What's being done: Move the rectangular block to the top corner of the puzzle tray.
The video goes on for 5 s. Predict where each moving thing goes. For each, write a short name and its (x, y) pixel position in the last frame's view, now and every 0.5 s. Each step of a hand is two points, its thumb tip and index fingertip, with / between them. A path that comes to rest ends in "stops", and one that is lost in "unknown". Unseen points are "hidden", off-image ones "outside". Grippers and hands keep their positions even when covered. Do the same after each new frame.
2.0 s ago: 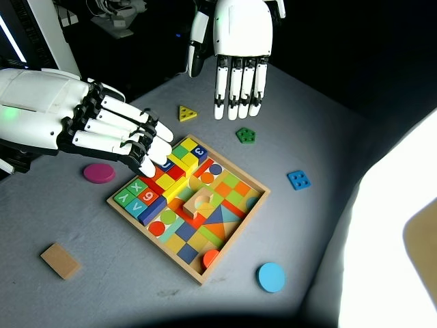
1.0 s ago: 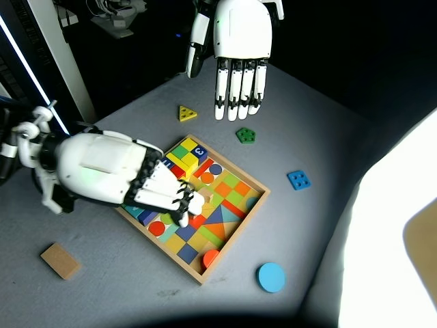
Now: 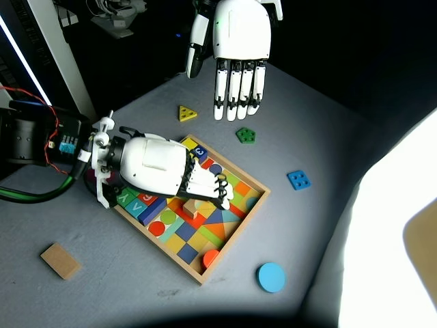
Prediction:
wooden rectangular block with arch cutout: (198, 203) (198, 204) (188, 215) (183, 228) (186, 240) (195, 248) (199, 251) stops
left white robot hand: (190, 162)/(227, 187) (189, 165)/(225, 191) (177, 172)/(214, 206) (168, 182)/(207, 216) (169, 192)/(209, 229) (178, 205)/(221, 249) (186, 217)/(229, 265) (188, 218)/(234, 268) (188, 201)/(236, 245) (181, 194)/(227, 233) (175, 201)/(219, 241)

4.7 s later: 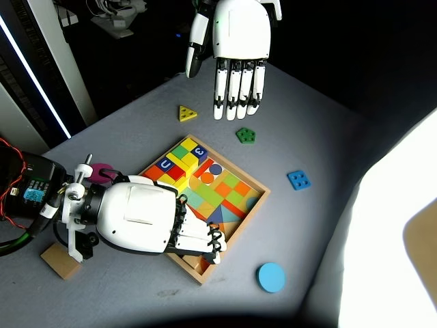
left white robot hand: (176, 197)/(221, 235) (174, 204)/(218, 245) (175, 209)/(218, 252) (178, 212)/(222, 257) (179, 210)/(224, 254) (180, 208)/(227, 251) (180, 208)/(227, 253) (177, 216)/(220, 263) (165, 215)/(206, 266) (108, 197)/(140, 264) (78, 181)/(103, 244)

